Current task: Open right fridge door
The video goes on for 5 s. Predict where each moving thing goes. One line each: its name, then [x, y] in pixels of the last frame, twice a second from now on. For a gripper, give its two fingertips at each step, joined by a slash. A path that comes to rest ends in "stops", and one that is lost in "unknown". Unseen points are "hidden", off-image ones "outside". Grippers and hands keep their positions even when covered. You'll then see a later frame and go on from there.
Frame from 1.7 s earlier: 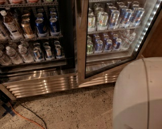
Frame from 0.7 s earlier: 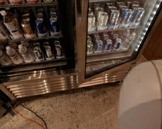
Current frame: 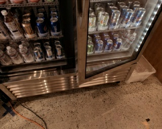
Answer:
robot gripper: outside outside outside outside outside [81, 0]/[99, 50] [92, 0]/[106, 60] [88, 3]/[107, 61] [89, 7]/[108, 57] [93, 11]/[111, 51] [98, 15]/[113, 45]

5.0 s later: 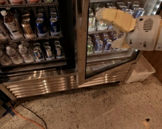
robot gripper: [98, 15]/[113, 45] [91, 21]/[106, 47] [84, 27]/[98, 50] [89, 26]/[96, 46] [91, 19]/[97, 34] [91, 9]/[98, 18] [92, 7]/[99, 13] [94, 8]/[101, 12] [99, 6]/[106, 11] [102, 7]/[109, 10] [104, 13]/[110, 11]

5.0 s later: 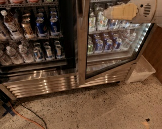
glass fridge door with steel frame: [113, 34] [113, 34] [113, 34] [113, 34] [113, 34] [113, 35] [115, 36] [115, 37] stops
robot gripper: [104, 13]/[110, 11] [99, 13]/[101, 7] [94, 9]/[96, 4] [94, 9]/[92, 2] [94, 12]/[88, 3] [85, 13]/[80, 5] [84, 12]/[82, 7] [84, 10]/[84, 7] [85, 9]/[85, 7] [86, 10]/[86, 8] [87, 10]/[87, 8]

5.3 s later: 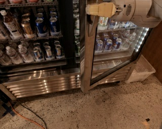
robot gripper: [87, 10]/[87, 8] [88, 10]/[88, 8] [88, 10]/[88, 8] [88, 10]/[88, 8] [88, 10]/[88, 8] [88, 10]/[88, 8] [88, 9]/[88, 7] [89, 8]/[89, 6] [92, 10]/[92, 8] stops

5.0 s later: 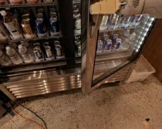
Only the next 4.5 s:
glass fridge door with steel frame: [117, 38] [118, 38] [118, 39] [122, 41] [128, 44] [130, 45] [126, 44] stops
robot gripper: [91, 10]/[91, 7] [92, 7]/[93, 5] [96, 0]/[96, 0] outside outside outside outside outside outside outside

